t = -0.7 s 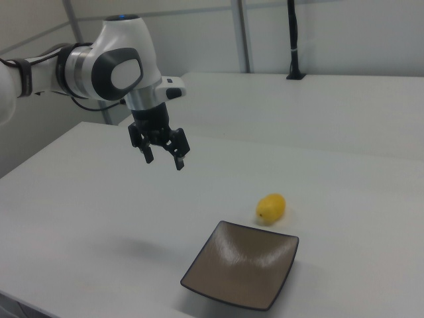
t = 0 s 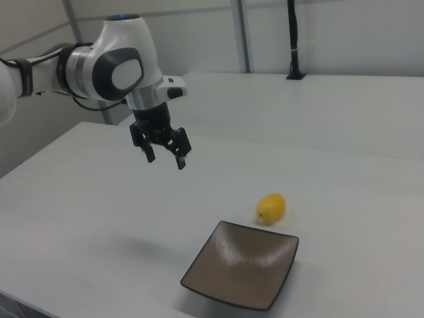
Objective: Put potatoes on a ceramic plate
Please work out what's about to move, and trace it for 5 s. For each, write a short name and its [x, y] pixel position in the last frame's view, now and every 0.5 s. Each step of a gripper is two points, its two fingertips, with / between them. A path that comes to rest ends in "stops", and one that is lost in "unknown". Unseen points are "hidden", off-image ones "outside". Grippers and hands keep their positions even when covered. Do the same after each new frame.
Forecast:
yellow potato: [271, 208] [271, 208] [271, 208] [271, 208] [271, 208] [271, 208] [271, 208] [272, 204] [275, 197] [277, 191] [267, 190]
gripper: [182, 168]/[154, 162] [194, 163]/[167, 157] [222, 154]/[196, 147] [248, 163]/[222, 157] [266, 180]/[240, 174] [278, 190]/[252, 185] [283, 200]/[258, 194] [286, 210]/[260, 206] [283, 214]/[265, 211] [289, 202]/[271, 198] [283, 191]/[265, 186]

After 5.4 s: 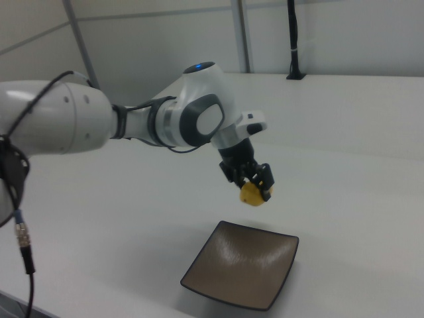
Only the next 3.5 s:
yellow potato: [256, 191] [249, 233] [242, 271] [240, 264] [239, 258] stops
gripper: [267, 200]/[248, 196] [251, 216]/[228, 213] [251, 216]/[223, 212] [248, 215]/[220, 210] [218, 184]/[191, 176] [171, 165]/[147, 157] [162, 164]/[138, 157] [166, 167]/[140, 161]

